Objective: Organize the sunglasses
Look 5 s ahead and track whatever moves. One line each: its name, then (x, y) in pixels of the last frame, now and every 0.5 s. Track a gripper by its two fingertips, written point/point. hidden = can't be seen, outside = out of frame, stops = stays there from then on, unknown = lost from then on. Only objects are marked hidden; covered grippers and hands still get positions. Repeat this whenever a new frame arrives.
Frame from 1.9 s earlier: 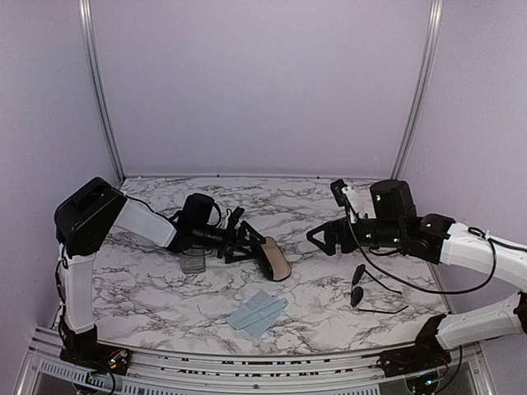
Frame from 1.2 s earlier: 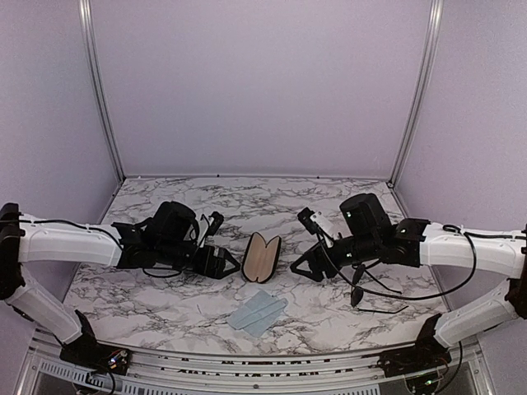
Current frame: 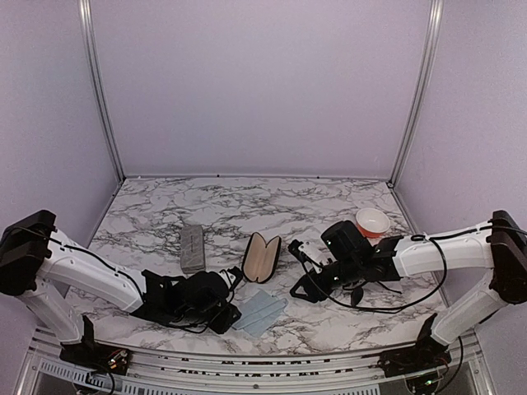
light blue cleaning cloth: (258, 313) (258, 313) (254, 315) (241, 319) (226, 323) (224, 323) (223, 323) (224, 322) (224, 315) (217, 278) (230, 297)
robot's left gripper: (229, 310)/(240, 317) (234, 313)/(242, 319) (236, 322)/(236, 322) (219, 320)/(219, 320) (201, 327)/(201, 327) (197, 326)/(197, 326) (197, 326)/(197, 326) (199, 325)/(199, 325) (200, 322)/(200, 322) (199, 282)/(199, 282) (206, 293)/(206, 293)
robot's right gripper: (291, 294)/(300, 286) (291, 293)/(301, 285) (292, 292)/(301, 284) (265, 283)/(274, 274) (218, 301)/(228, 291) (217, 306)/(226, 296) (216, 304)/(224, 295) (217, 307)/(220, 303) (219, 301)/(219, 301) (225, 255)/(225, 255) (241, 285)/(241, 285)

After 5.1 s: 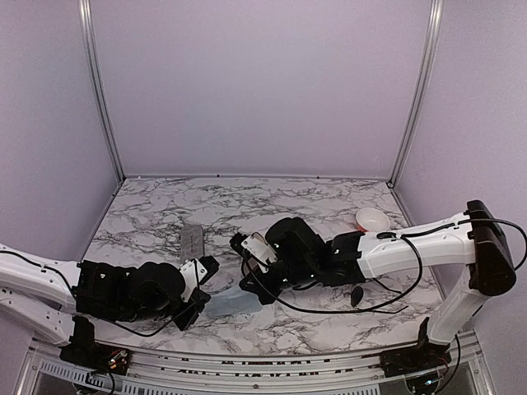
light blue cleaning cloth: (233, 302) (231, 292) (231, 287) (235, 293) (235, 298) (236, 304) (238, 307) (239, 318) stops
robot's left gripper: (208, 298)/(208, 298) (206, 281)/(206, 281) (208, 271)/(208, 271) (212, 287)/(212, 287) (215, 295)/(215, 295) (215, 300)/(215, 300) (217, 304)/(217, 304) (222, 330)/(222, 330) (220, 321)/(220, 321) (218, 317)/(218, 317) (217, 315)/(217, 315)
robot's right gripper: (241, 286)/(241, 286) (243, 274)/(243, 274) (243, 266)/(243, 266) (248, 281)/(248, 281) (250, 293)/(250, 293) (251, 294)/(251, 294) (252, 296)/(252, 296) (257, 319)/(257, 319) (253, 310)/(253, 310) (251, 305)/(251, 305) (250, 303)/(250, 303)

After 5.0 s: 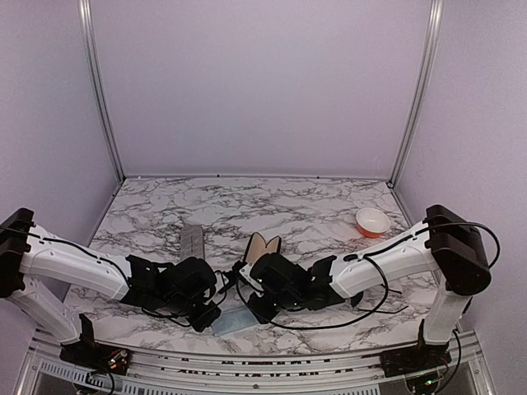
robot's left gripper: (217, 315)/(217, 315) (215, 315)/(219, 319) (205, 301)/(219, 314) (175, 266)/(205, 284) (159, 260)/(188, 274) (195, 295)/(210, 316) (212, 315)/(221, 328) (213, 308)/(221, 315) (211, 310)/(217, 315) (217, 310)/(222, 313) (223, 306)/(223, 306)
robot's right gripper: (250, 303)/(250, 303) (256, 305)/(256, 305) (255, 305)/(262, 300) (253, 300)/(269, 286) (259, 290)/(281, 274) (285, 283)/(306, 270) (278, 300)/(293, 291) (274, 304)/(288, 295) (271, 302)/(285, 294) stops

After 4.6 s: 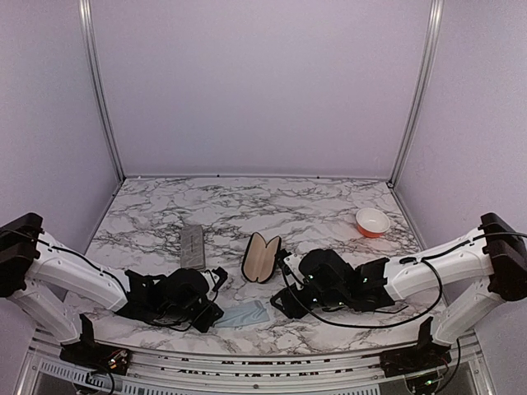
robot's left gripper: (218, 311)/(222, 314) (223, 300)/(223, 300) (219, 303)/(219, 303) (217, 309)/(217, 309) (213, 316)/(213, 316) (203, 308)/(219, 321) (215, 323)/(222, 337) (219, 328)/(223, 335) (222, 329)/(222, 329) (215, 332)/(215, 332) (214, 332)/(214, 332)
robot's right gripper: (272, 302)/(285, 293) (260, 301)/(272, 292) (258, 302)/(269, 295) (260, 301)/(270, 295) (261, 301)/(271, 294) (266, 297)/(276, 289) (279, 286)/(289, 276) (285, 290)/(294, 280) (277, 318)/(284, 302) (263, 324)/(265, 313) (259, 326)/(260, 316)

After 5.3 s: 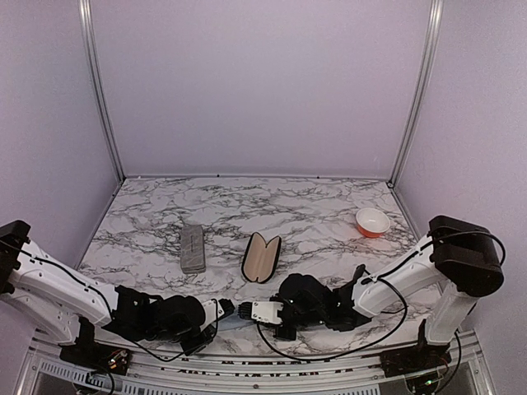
light blue cleaning cloth: (237, 316) (237, 310) (251, 279) (263, 256) (268, 253) hidden hidden hidden hidden hidden hidden
robot's left gripper: (214, 332)/(214, 332) (223, 324)/(223, 324) (243, 291)/(243, 291) (254, 263)/(254, 263) (258, 256)/(258, 256) (255, 259)/(255, 259) (255, 260)/(255, 260) (260, 266)/(260, 266) (266, 269)/(266, 269) (269, 272)/(269, 272) (272, 275)/(272, 275)
robot's right gripper: (256, 323)/(256, 320) (256, 308)/(256, 308) (270, 260)/(270, 260) (275, 227)/(275, 227) (269, 228)/(269, 228) (264, 230)/(264, 230) (265, 232)/(265, 232) (269, 235)/(269, 235) (272, 239)/(272, 239) (276, 242)/(276, 242) (281, 244)/(281, 244)

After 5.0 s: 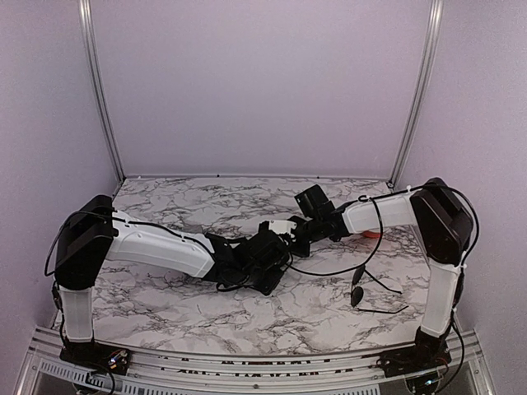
black glasses case with tan lining: hidden hidden (263, 256) hidden (261, 256) (262, 255) (267, 258) (254, 261) (240, 260) (229, 259) (224, 260)
light blue cleaning cloth: hidden hidden hidden hidden (264, 261) (265, 261) (266, 264) (255, 267) hidden hidden (230, 268)
robot's left gripper: (272, 275)/(272, 275) (273, 277)/(273, 277) (275, 284)/(275, 284) (276, 276)/(285, 283) (250, 233)/(265, 240) (236, 254)/(248, 260) (249, 257)/(250, 258) (236, 248)/(238, 249) (223, 253)/(224, 257) (223, 251)/(227, 262) (223, 217)/(234, 226)
robot's right gripper: (281, 244)/(281, 244) (285, 247)/(285, 247) (292, 242)/(293, 238) (290, 232)/(293, 228) (289, 204)/(295, 202) (288, 214)/(293, 212) (290, 221)/(296, 218) (299, 231)/(304, 229) (289, 258)/(294, 257) (287, 256)/(292, 255) (267, 229)/(272, 228)

